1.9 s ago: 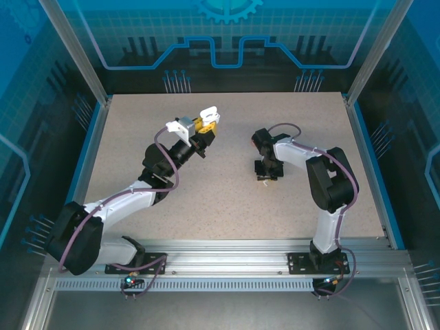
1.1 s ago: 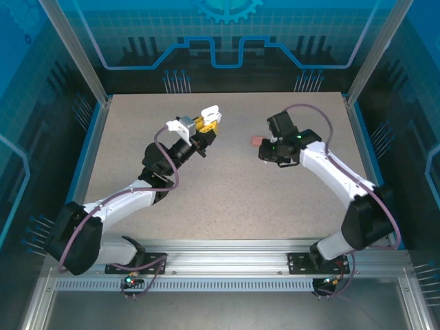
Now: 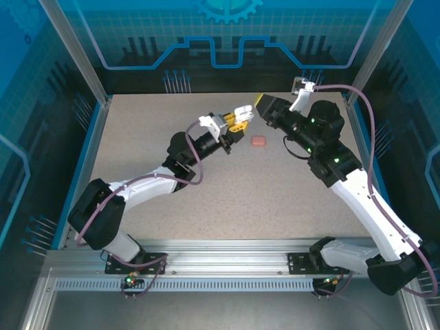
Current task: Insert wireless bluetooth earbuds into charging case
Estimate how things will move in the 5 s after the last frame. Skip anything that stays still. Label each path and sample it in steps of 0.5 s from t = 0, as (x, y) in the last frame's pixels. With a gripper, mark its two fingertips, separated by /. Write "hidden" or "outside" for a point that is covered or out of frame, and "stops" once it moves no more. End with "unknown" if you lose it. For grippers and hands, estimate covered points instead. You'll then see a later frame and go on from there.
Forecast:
white charging case: (243, 115) (247, 107) (240, 111) (220, 115) (202, 115) (196, 118) stops
robot's left gripper: (242, 114)/(246, 119) (248, 106)/(252, 111) (242, 108)/(247, 112) (221, 113)/(226, 116) (197, 116)/(203, 119) (195, 119)/(200, 121) stops
robot's right gripper: (260, 93)/(265, 95) (254, 97)/(258, 99) (260, 104)/(266, 107) (264, 144)/(277, 151) (237, 185)/(254, 185) (226, 208)/(242, 205) (223, 214)/(238, 210) (225, 211)/(242, 208) (226, 209)/(240, 206) (228, 211)/(240, 208) (229, 210)/(237, 208)

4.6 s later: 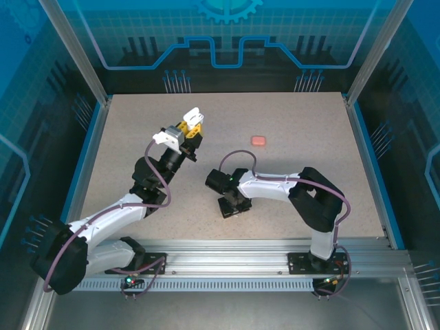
white earbud: (236, 213) (236, 212) (237, 211) (240, 206) hidden (251, 198) stops
robot's right gripper: (229, 211)/(239, 208) (230, 210)/(237, 208) (232, 208)/(236, 207) (239, 185)/(243, 185) (247, 186)/(250, 186) (250, 191)/(254, 192) (245, 192)/(259, 192) (245, 188)/(258, 189) (245, 192)/(257, 191) stops

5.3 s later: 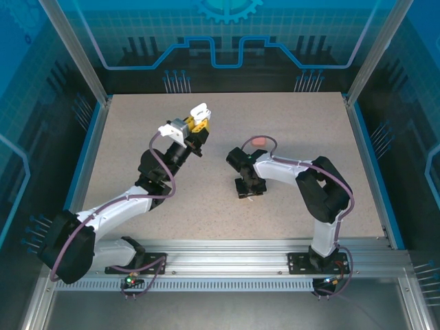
white charging case: (201, 113) (201, 113) (202, 113) (202, 113) (203, 113) (206, 114) (217, 111) (229, 108) (216, 105) (167, 101) (153, 104)
white earbud: (250, 198) (250, 198) (250, 198) (251, 195) hidden hidden hidden hidden (189, 204) (190, 203) hidden
robot's left gripper: (199, 115)/(204, 117) (200, 115)/(205, 118) (201, 114)/(206, 117) (201, 114)/(206, 117) (201, 114)/(206, 117) (205, 115)/(210, 118) (223, 116)/(228, 120) (243, 107)/(248, 111) (213, 106)/(218, 109) (165, 103)/(171, 104) (150, 107)/(156, 106)
robot's right gripper: (246, 194)/(254, 193) (247, 195)/(256, 194) (247, 195)/(254, 194) (248, 193)/(254, 193) (249, 179)/(255, 179) (259, 154)/(266, 155) (262, 107)/(269, 108) (255, 91)/(260, 92) (262, 127)/(271, 131) (215, 173)/(231, 173) (186, 194)/(198, 187)

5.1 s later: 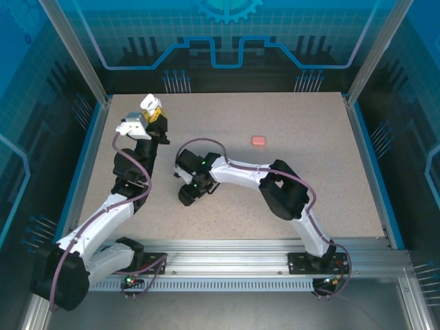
white charging case: (151, 105) (151, 105) (153, 105) (156, 106) (159, 107) (159, 107) (160, 107) (162, 107) (163, 107) (189, 116) (213, 120)
white earbud: hidden hidden (212, 225) (217, 232) (217, 232) hidden hidden hidden hidden hidden hidden
robot's left gripper: (150, 107)/(156, 107) (151, 108)/(156, 107) (152, 108)/(158, 108) (156, 108)/(161, 108) (159, 109)/(164, 109) (160, 110)/(165, 110) (160, 110)/(165, 110) (161, 110)/(166, 110) (162, 110)/(167, 110) (183, 115)/(188, 115) (219, 123)/(223, 126)
robot's right gripper: (186, 199)/(197, 191) (187, 202)/(195, 195) (199, 195)/(203, 192) (217, 189)/(227, 186) (217, 219)/(226, 211) (217, 231)/(225, 223) (212, 233)/(220, 225) (214, 232)/(218, 227) (216, 214)/(220, 211) (235, 147)/(239, 146) (229, 107)/(233, 106)

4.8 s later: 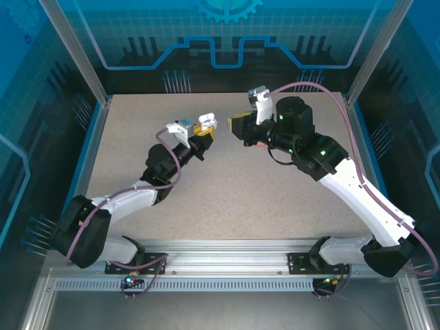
white charging case: (208, 122) (222, 117) (232, 113) (234, 113) stops
robot's left gripper: (207, 123)/(211, 125) (229, 114)/(233, 118) (233, 114)/(236, 118) (235, 114)/(238, 118) stops
robot's right gripper: (232, 117)/(236, 116) (228, 106)/(232, 104) (233, 107)/(236, 105) (239, 109)/(242, 107) (238, 111)/(241, 109) (234, 112)/(237, 110) (234, 113)/(236, 111) (234, 116)/(239, 112) (231, 115)/(238, 110) (228, 105)/(240, 98) (246, 109)/(257, 102)

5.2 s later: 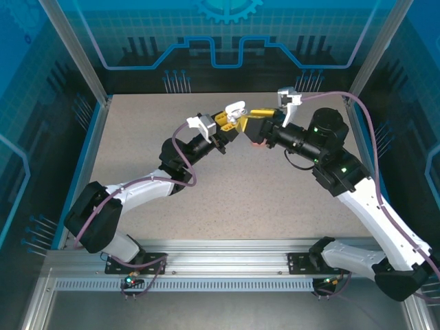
white charging case: (236, 111) (236, 111) (236, 111) (236, 111) (236, 112) (236, 113) (239, 118) (243, 124) (243, 125) (238, 132) (230, 142)
white earbud: (232, 120) (233, 121) (233, 121) (233, 120) (231, 118) (232, 117) (236, 120) (239, 126) hidden hidden hidden
robot's left gripper: (235, 111)/(239, 116) (235, 111)/(239, 116) (235, 111)/(239, 116) (235, 111)/(239, 116) (235, 112)/(239, 117) (235, 112)/(239, 117) (239, 117)/(243, 122) (244, 125)/(247, 129) (242, 122)/(245, 126) (243, 123)/(246, 126) (230, 142)/(233, 141)
robot's right gripper: (244, 113)/(253, 110) (239, 122)/(241, 122) (233, 126)/(235, 126) (233, 123)/(235, 123) (235, 113)/(237, 113) (237, 112)/(240, 112) (255, 89)/(259, 89) (239, 101)/(243, 101) (244, 117)/(248, 117) (265, 119)/(274, 121) (272, 140)/(285, 146)

